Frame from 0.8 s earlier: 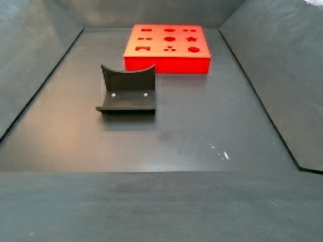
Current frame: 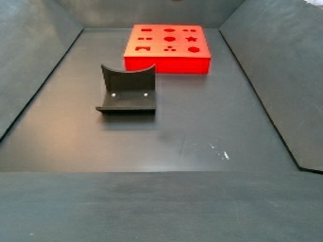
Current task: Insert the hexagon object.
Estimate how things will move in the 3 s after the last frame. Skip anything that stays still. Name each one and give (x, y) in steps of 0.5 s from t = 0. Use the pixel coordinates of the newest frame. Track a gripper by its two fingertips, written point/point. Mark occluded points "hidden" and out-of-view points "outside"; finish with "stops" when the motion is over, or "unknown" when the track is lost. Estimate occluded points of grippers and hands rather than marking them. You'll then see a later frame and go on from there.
brown hexagon peg: hidden hidden (186, 15) (194, 22) (196, 28) (195, 35) (194, 43)
robot gripper: outside outside (180, 5)/(193, 8) (189, 13)/(202, 17) (190, 20)/(203, 24) (189, 28)/(202, 32) (189, 37)/(201, 41)

